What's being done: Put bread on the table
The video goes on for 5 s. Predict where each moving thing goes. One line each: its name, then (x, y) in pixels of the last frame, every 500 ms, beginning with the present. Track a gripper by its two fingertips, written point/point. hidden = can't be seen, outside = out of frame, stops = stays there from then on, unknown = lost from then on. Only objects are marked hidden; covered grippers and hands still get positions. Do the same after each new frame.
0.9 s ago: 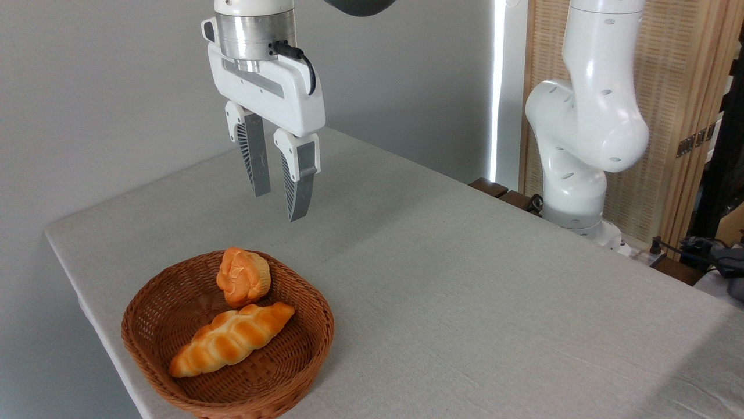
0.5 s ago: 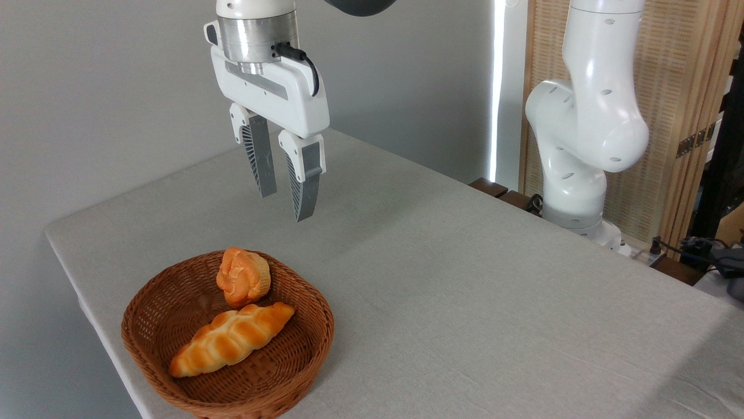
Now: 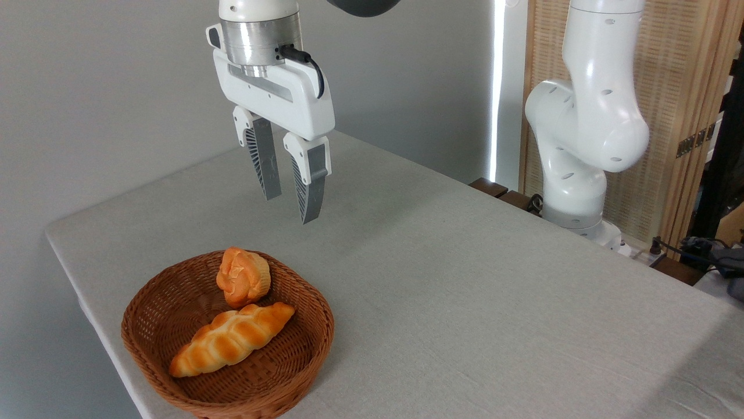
robot gripper: (273, 197)/(310, 221) (273, 198)/(310, 222) (263, 202)/(297, 226) (247, 214)/(279, 240) (227, 237)/(259, 265) (225, 239)/(257, 268) (226, 246)/(258, 274) (226, 252)/(258, 278) (226, 256)/(258, 282) (229, 259)/(259, 284) (231, 261)/(254, 281)

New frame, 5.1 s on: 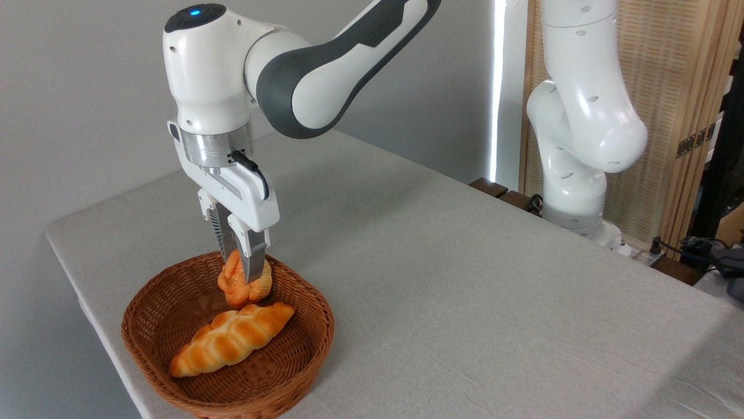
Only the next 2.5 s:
round orange bread roll: (245, 278) (233, 256) (284, 220) (311, 221) (312, 235) (312, 237)
robot gripper: (231, 262)/(253, 280) (220, 236)/(241, 256) (267, 201)/(291, 219) (295, 207)/(316, 222) (297, 219)/(319, 236) (295, 219)/(322, 237)

